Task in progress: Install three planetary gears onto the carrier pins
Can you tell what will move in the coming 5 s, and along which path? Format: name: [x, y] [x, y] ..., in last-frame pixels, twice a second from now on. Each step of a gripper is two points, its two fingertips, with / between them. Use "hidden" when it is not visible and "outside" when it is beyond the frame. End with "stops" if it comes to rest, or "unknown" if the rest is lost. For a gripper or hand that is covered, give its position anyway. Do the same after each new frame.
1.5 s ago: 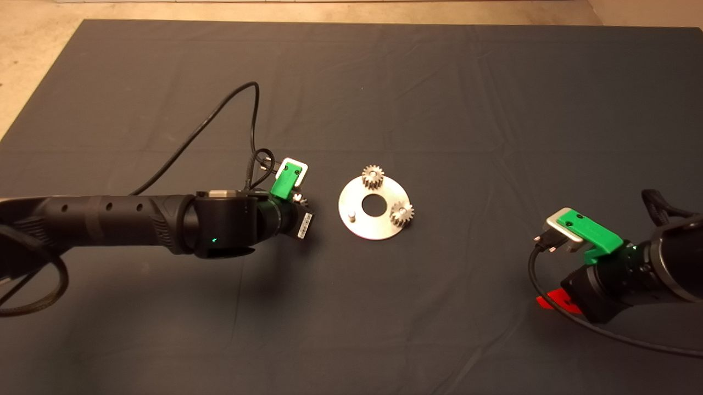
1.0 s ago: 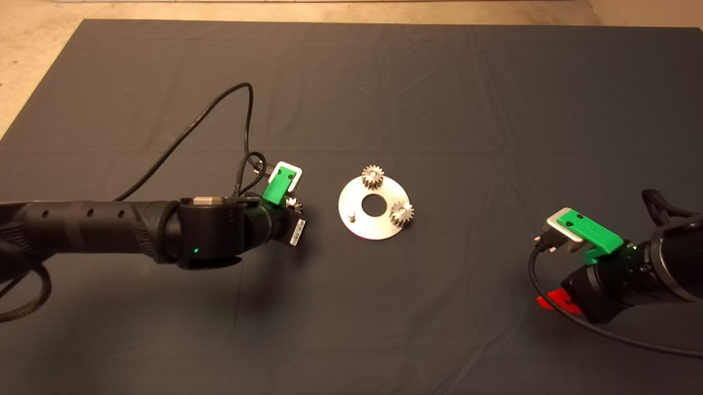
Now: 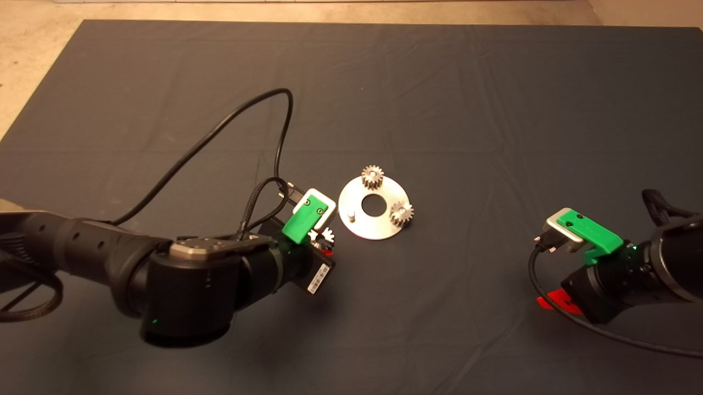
small silver planetary gear: [323, 238] [332, 229] [340, 220] [344, 214] [344, 210] [345, 205] [348, 203] [353, 202] [356, 200] [360, 204] [360, 205]
robot's left gripper: [312, 240]/[323, 248] [320, 225]/[330, 232] [326, 224]/[337, 231] [336, 216]/[346, 223] [335, 208]/[346, 214] [336, 208]/[347, 214] [341, 207]/[351, 214] [345, 205]/[356, 211] [348, 204]/[359, 210] [353, 210]/[363, 216] [352, 210]/[363, 216]
robot's right gripper: [543, 299]/[571, 280] [543, 299]/[571, 280] [543, 300]/[570, 279] [544, 300]/[571, 279] [546, 300]/[573, 279] [549, 299]/[576, 279] [555, 299]/[583, 280] [557, 299]/[585, 279] stops

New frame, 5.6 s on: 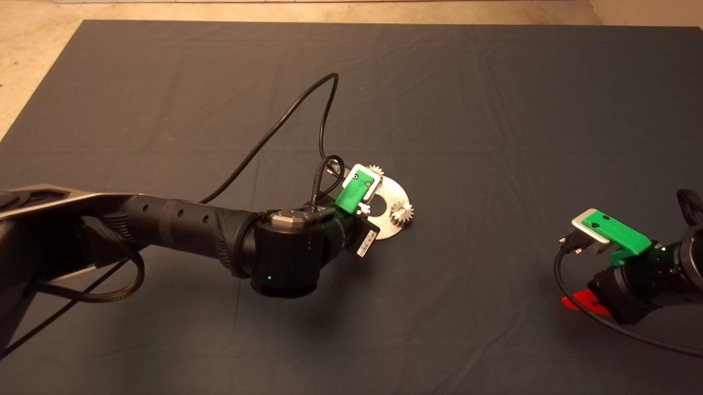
robot's right gripper: [568, 300]/[596, 280] [573, 300]/[601, 280] [574, 301]/[602, 280] [576, 301]/[604, 281] [580, 301]/[608, 281] [581, 301]/[609, 281] [581, 302]/[610, 281] [581, 302]/[610, 281] [585, 302]/[614, 282] stops

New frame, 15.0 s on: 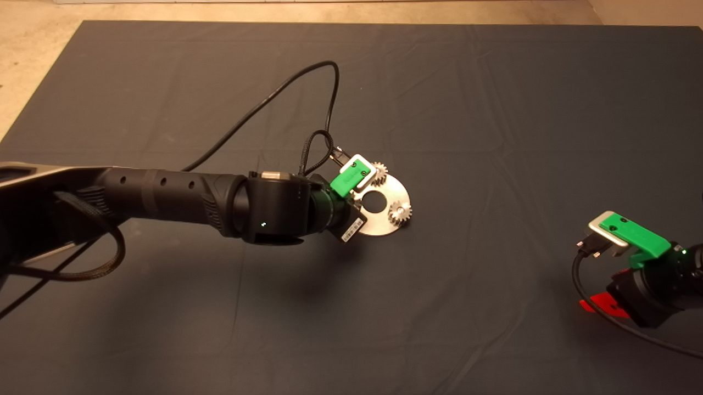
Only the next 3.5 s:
robot's left gripper: [342, 204]/[351, 211] [344, 205]/[353, 212] [345, 205]/[353, 213] [344, 207]/[353, 214] [342, 205]/[355, 216] [338, 201]/[357, 217] [337, 220]/[363, 242] [329, 278]/[362, 295]
robot's right gripper: [586, 303]/[614, 282] [586, 303]/[614, 282] [586, 303]/[614, 282] [586, 303]/[614, 282] [586, 303]/[614, 282] [586, 303]/[614, 282] [576, 302]/[602, 280] [521, 304]/[546, 281]

